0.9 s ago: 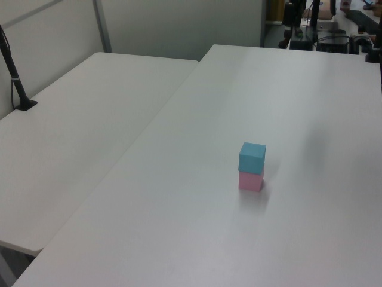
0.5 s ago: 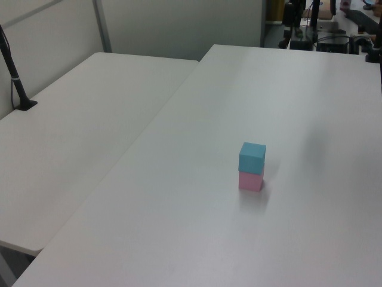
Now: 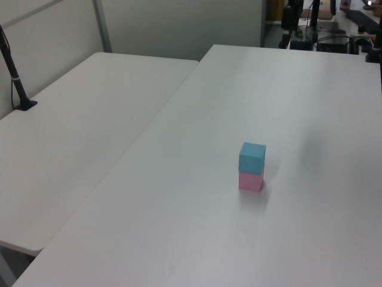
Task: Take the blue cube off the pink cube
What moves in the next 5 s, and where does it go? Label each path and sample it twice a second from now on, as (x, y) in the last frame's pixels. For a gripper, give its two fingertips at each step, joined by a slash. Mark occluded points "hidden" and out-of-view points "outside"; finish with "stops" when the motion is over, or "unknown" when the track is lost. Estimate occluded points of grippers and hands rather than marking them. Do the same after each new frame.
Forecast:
blue cube: (252, 158) (252, 158) (252, 158) (252, 158) (252, 160) (269, 139) (296, 131) (292, 133) (288, 136) stops
gripper: (294, 31)/(286, 42) (277, 76)/(272, 90) (257, 119)/(246, 134) (257, 139)/(245, 156) (256, 150)/(249, 162) (265, 135)/(260, 146) (294, 122)/(293, 134) (294, 126)/(291, 137) (289, 127)/(286, 141) (289, 114)/(282, 132) (296, 66)/(284, 78)

